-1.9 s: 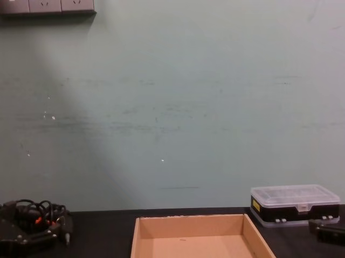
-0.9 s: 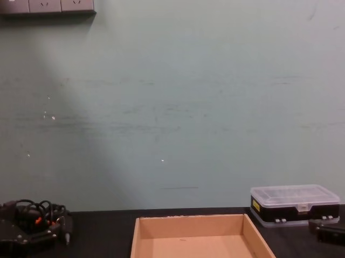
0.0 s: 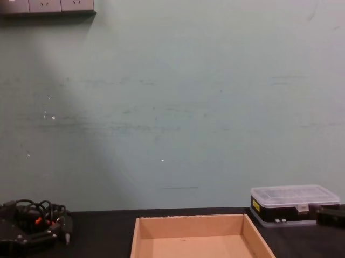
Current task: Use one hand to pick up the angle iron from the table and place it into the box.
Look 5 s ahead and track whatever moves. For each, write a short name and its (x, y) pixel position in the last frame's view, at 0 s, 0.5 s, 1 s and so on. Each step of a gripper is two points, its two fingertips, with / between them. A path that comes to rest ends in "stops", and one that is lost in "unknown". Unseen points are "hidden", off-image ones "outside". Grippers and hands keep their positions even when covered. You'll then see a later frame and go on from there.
robot's right gripper: (311, 211)/outside (316, 177)/outside (330, 170)/outside (343, 216)/outside outside/(341, 247) outside outside outside outside outside outside

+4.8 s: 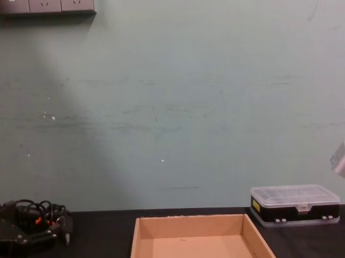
silver angle bracket: hidden hidden (234, 196) (224, 172) (214, 184) (204, 207) (200, 220) (200, 234) (201, 239) stops
robot's right gripper: outside outside outside/(264, 238) (227, 159)/(240, 149) (214, 187)/(228, 177) (203, 209)/(217, 199) (198, 224)/(212, 214) (197, 231)/(214, 220) (195, 221)/(221, 204) (225, 175)/(253, 161) (252, 198)/(278, 183)

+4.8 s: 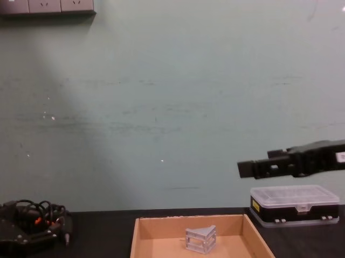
robot's right gripper: (241, 171)/(269, 158) (259, 249)/(284, 227) outside outside outside outside outside outside outside outside outside

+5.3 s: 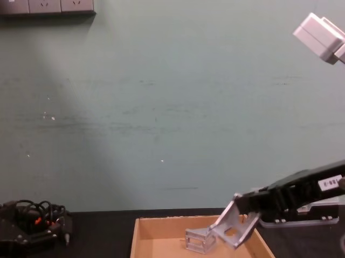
silver angle bracket: (236, 221) (244, 232) (242, 250) (246, 256) stops
robot's right gripper: (240, 207)/(243, 205) (249, 219)/(251, 217) (240, 239)/(243, 237) (232, 240)/(244, 231) (220, 206)/(244, 189) (217, 202)/(237, 182) outside/(256, 230) outside outside outside outside

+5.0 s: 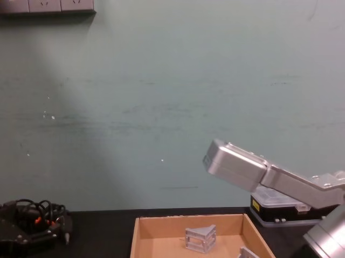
silver angle bracket: hidden hidden hidden hidden hidden (182, 220) (186, 223) (187, 239) (185, 255) (182, 255) (182, 255)
robot's right gripper: outside outside outside outside outside outside/(185, 238) (191, 233)/(198, 216) (180, 255)/(188, 237) outside/(194, 243) (182, 250)/(198, 218) (222, 194)/(247, 170)

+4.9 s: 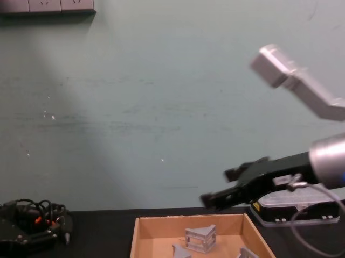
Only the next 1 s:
robot's right gripper: (202, 205)/(224, 179) (293, 196)/(327, 178) (313, 208)/outside

